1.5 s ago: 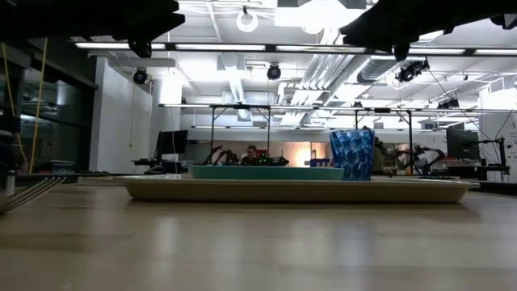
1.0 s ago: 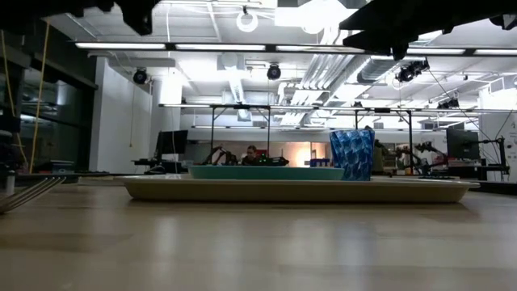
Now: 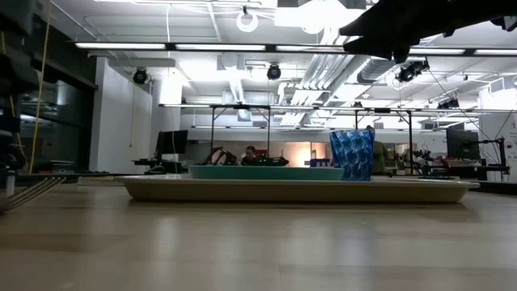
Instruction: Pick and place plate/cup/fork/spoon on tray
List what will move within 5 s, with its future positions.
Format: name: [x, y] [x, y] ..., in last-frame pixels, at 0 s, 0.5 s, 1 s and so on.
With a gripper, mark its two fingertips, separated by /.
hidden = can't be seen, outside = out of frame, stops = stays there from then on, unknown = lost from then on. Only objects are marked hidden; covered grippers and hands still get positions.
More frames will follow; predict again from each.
fork with red handle: [10, 202] [11, 202] [12, 201] [13, 200] [71, 106] [172, 113] [177, 135] [182, 151] [180, 167] [177, 175] [174, 180]
beige tray: [296, 189] [296, 189] [296, 189] [296, 189] [296, 189] [296, 189] [296, 189] [294, 189] [284, 189] stops
robot's left gripper: outside outside outside outside [58, 123]/[57, 124] [182, 111]/[182, 111] [191, 120]/[191, 120] [190, 149]/[190, 149] [181, 170]/[182, 170] [176, 172]/[182, 171] [179, 162]/[188, 161]
robot's right gripper: [342, 32]/[346, 47] [343, 39]/[347, 54] [343, 40]/[347, 54] [343, 40]/[347, 54] [343, 40]/[347, 55] [344, 40]/[347, 56] [344, 43]/[348, 58] stops

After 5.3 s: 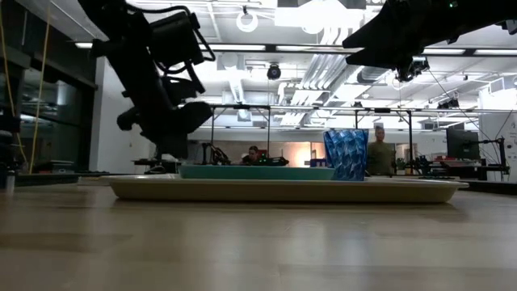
teal plate: [258, 175] [258, 175] [264, 175] [271, 175] stops
robot's left gripper: [182, 156]/[187, 157] [173, 171]/[173, 171] [199, 163]/[199, 163] [204, 143]/[204, 143] [217, 174]/[217, 174] [203, 173]/[203, 173] [201, 120]/[201, 120] [205, 137]/[207, 138] [217, 163]/[222, 166] [220, 171]/[224, 173] [216, 181]/[218, 183]
robot's right gripper: [345, 45]/[348, 60] [345, 45]/[348, 60] [345, 45]/[348, 60] [345, 45]/[348, 60] [345, 45]/[348, 61] [345, 46]/[349, 61] [345, 46]/[349, 61] [343, 52]/[348, 66] [339, 66]/[347, 77] [340, 72]/[349, 82] [340, 72]/[349, 82]

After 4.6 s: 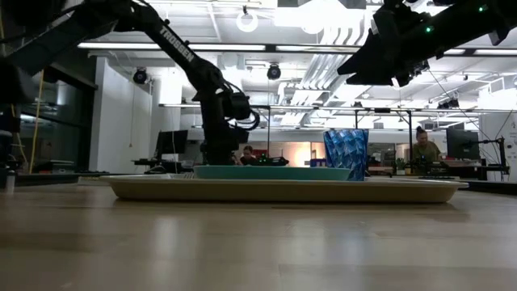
spoon with blue handle: hidden hidden hidden [223, 123] [198, 131] [204, 137] [209, 142] [201, 154] hidden hidden hidden
robot's left gripper: [219, 175]/[222, 177] [216, 181]/[216, 182] [219, 154]/[219, 154] [238, 108]/[238, 108] [204, 122]/[204, 122] [199, 142]/[199, 142] [216, 135]/[216, 135] [207, 150]/[207, 150] [205, 175]/[205, 175] [205, 175]/[206, 174] [202, 173]/[209, 171]

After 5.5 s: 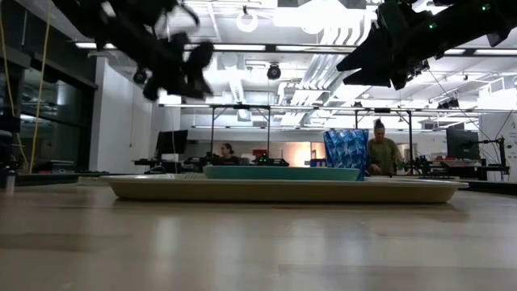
robot's left gripper: [206, 101]/[212, 99] [211, 4]/outside [196, 14]/[196, 7] [156, 30]/[152, 26] [134, 21]/[134, 21] [120, 33]/[120, 33] [118, 56]/[118, 56] [128, 62]/[128, 62] stops
robot's right gripper: [339, 68]/[346, 82] [336, 58]/[342, 73] [336, 48]/[338, 66] [336, 48]/[339, 66] [336, 49]/[339, 66] [336, 50]/[339, 67] [340, 63]/[343, 79] [362, 58]/[362, 63] [391, 35]/[390, 36] [411, 26]/[411, 26] [410, 45]/[410, 45]

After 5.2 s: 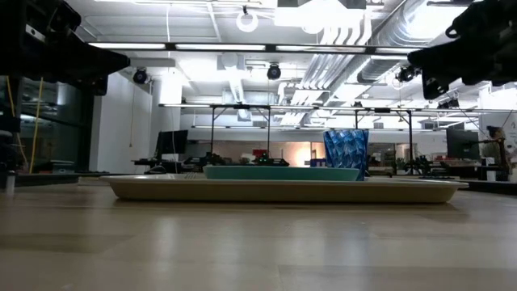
robot's right gripper: [409, 55]/[409, 55] [411, 76]/[411, 76] [412, 71]/[412, 71] stops

